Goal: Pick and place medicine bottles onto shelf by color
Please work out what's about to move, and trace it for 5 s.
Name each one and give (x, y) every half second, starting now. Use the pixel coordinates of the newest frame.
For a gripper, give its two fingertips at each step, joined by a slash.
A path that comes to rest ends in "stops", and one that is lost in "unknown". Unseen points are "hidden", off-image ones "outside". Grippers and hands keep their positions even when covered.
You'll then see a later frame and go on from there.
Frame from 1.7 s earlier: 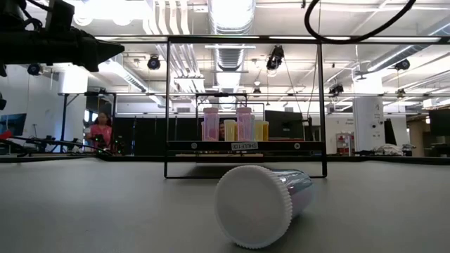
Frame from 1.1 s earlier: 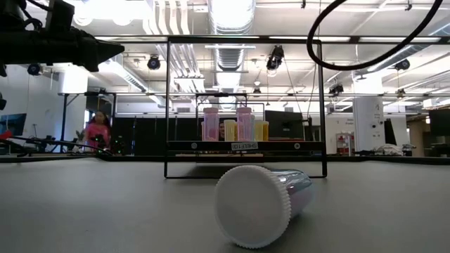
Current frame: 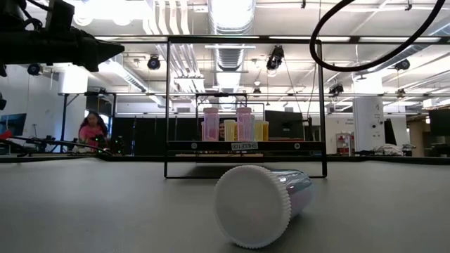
pink medicine bottle: hidden hidden hidden hidden hidden (358, 43) (322, 70) (291, 95) (282, 108) (273, 120) (273, 124)
right gripper: outside outside outside outside outside (349, 42)/(364, 44) (314, 68)/(326, 69) (284, 91)/(294, 92) (276, 103)/(285, 104) (267, 116)/(276, 116) (266, 119)/(275, 119)

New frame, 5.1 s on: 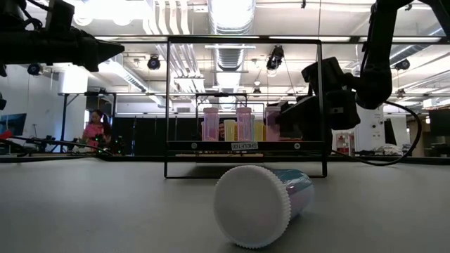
right gripper: (266, 119)/(276, 119) (267, 118)/(281, 119) (283, 105)/(299, 110) (299, 92)/(317, 101) (314, 58)/(336, 68) (313, 21)/(342, 28) outside outside (272, 59)/(361, 57) (261, 97)/(354, 97) (243, 159)/(342, 163)

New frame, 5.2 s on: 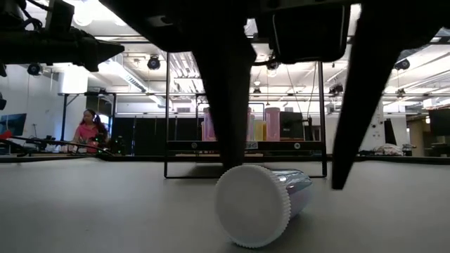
purplish medicine bottle with white cap: (264, 204) (278, 207) (302, 209) (357, 84) hidden hidden hidden (292, 97) (285, 106) (273, 120) (272, 124)
right gripper: (236, 184)/(337, 189) (237, 220)/(344, 246) (259, 230)/(340, 245) outside outside outside outside (283, 93)/(290, 91) (276, 99)/(282, 99) (264, 109)/(270, 112) (262, 116)/(265, 120)

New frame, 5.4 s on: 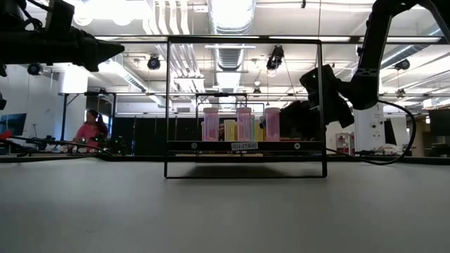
right gripper: (259, 121)/(262, 126) (259, 121)/(261, 126) (261, 122)/(259, 127) (260, 121)/(258, 126) (259, 121)/(257, 124) (260, 119)/(257, 122) (259, 112)/(254, 115) (265, 100)/(257, 105) (276, 74)/(269, 87) (273, 44)/(280, 54) (285, 27)/(290, 37)

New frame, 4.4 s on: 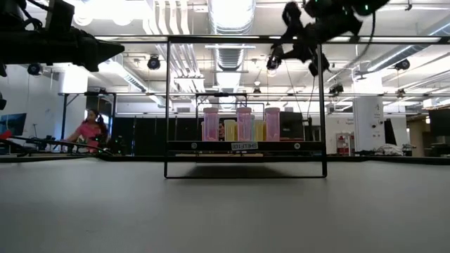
right gripper: (271, 47)/(278, 58) (283, 30)/(288, 40) (293, 19)/(296, 29) (310, 36)/(313, 47) (330, 54)/(334, 63) (343, 53)/(346, 63) (347, 59)/(350, 69) (348, 70)/(352, 80) stops

